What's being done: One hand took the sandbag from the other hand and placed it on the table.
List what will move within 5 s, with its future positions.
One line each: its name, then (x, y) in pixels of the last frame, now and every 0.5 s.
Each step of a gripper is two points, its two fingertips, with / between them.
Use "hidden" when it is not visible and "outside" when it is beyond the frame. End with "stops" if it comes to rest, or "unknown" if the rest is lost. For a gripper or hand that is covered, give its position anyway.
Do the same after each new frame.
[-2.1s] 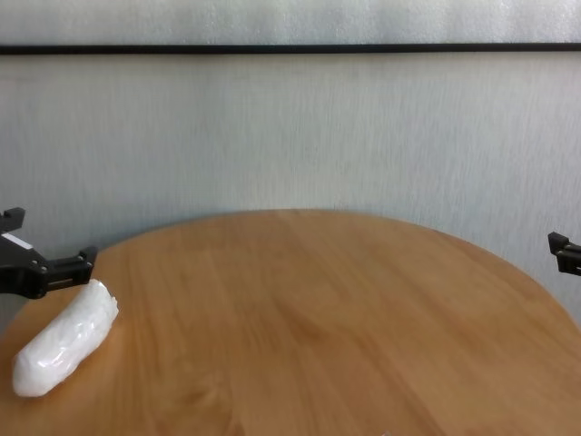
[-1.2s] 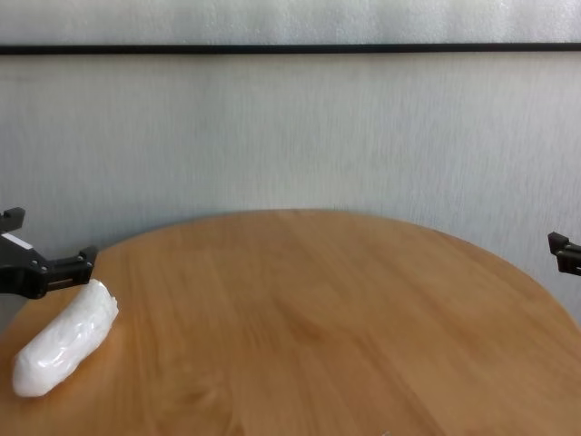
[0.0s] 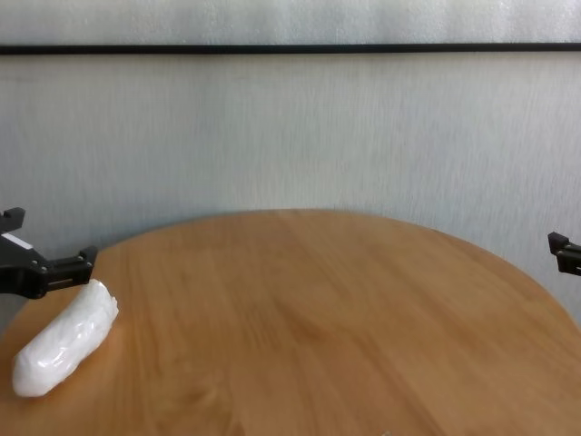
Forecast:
robot's left gripper: (21, 199)/(89, 235) (21, 200)/(90, 236) (34, 201)/(99, 239) (40, 232)/(103, 267) (34, 276)/(97, 299) (25, 289)/(90, 313) (17, 306)/(81, 329) (9, 319)/(73, 342) (14, 324)/(77, 347) (22, 328)/(84, 350) (23, 332)/(85, 353)

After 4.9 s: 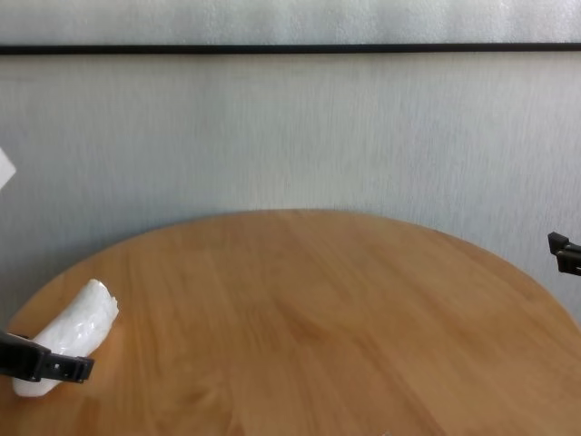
robot's left gripper: (24, 331)/(86, 353) (21, 333)/(84, 355) (22, 334)/(82, 355) (29, 335)/(77, 352) (37, 338)/(69, 349) (40, 339)/(65, 348) stops

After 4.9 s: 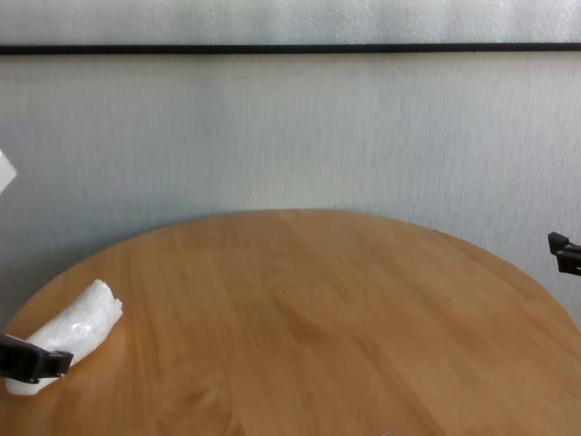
white plastic-wrapped sandbag: (65, 338) (65, 338) (68, 329) (77, 301) (118, 263) (167, 224) (224, 164) (266, 130) (286, 135) (301, 139) (307, 141)
robot's left gripper: (41, 339)/(64, 347) (41, 339)/(64, 347) (43, 330)/(65, 338) (53, 302)/(74, 311) (90, 266)/(110, 276) (142, 222)/(161, 233) (196, 165)/(215, 176) (235, 137)/(254, 147) (253, 141)/(273, 152) (275, 140)/(294, 151) (282, 143)/(301, 154)

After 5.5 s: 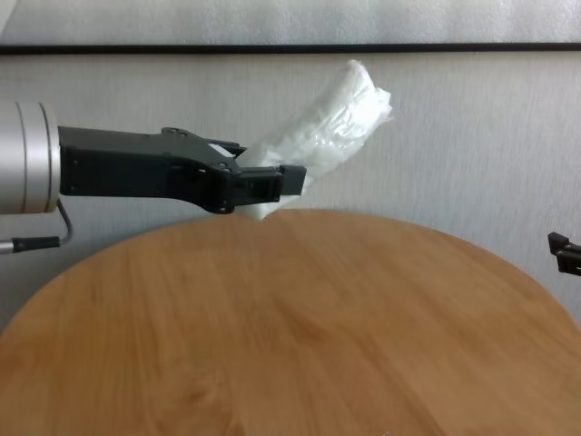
robot's right gripper: (545, 237)/outside (545, 237)/outside (545, 225)/outside (553, 179)/outside (568, 140)/outside (566, 123)/outside (544, 98)/outside (502, 71)/(538, 131) (452, 59)/(482, 128) (407, 50)/(436, 126) (373, 51)/(403, 129)

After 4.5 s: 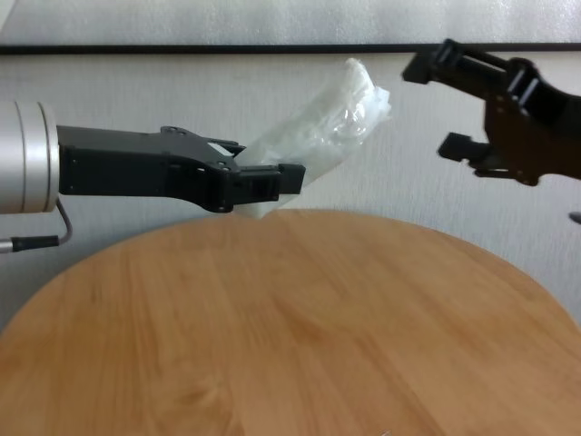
robot's right gripper: (407, 50)/(436, 126) (373, 51)/(403, 129) (353, 60)/(384, 136) (332, 60)/(364, 136) (321, 61)/(353, 137) (319, 63)/(351, 138) (321, 69)/(350, 134) (326, 79)/(346, 125) stops

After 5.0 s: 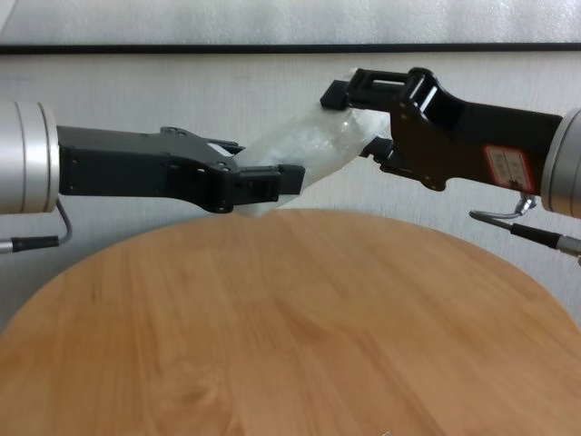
white plastic-wrapped sandbag: (312, 144) (311, 146) (310, 147) (310, 149) (329, 150) (348, 150) (369, 153) (396, 151) (427, 154) (444, 162) (456, 165)
robot's left gripper: (279, 144)/(299, 155) (279, 144)/(299, 155) (278, 142)/(302, 156) (271, 137)/(312, 161) (264, 134)/(317, 165) (264, 134)/(317, 166) (264, 134)/(317, 166) (264, 134)/(317, 166) (264, 134)/(317, 166) (263, 134)/(317, 166) (261, 127)/(317, 156)
robot's right gripper: (327, 83)/(345, 123) (325, 83)/(343, 124) (324, 83)/(342, 124) (327, 84)/(344, 126) (335, 86)/(353, 125) (359, 90)/(379, 126) (384, 93)/(405, 126) (411, 94)/(432, 126) (439, 98)/(459, 129) (460, 107)/(480, 137) (472, 113)/(493, 142)

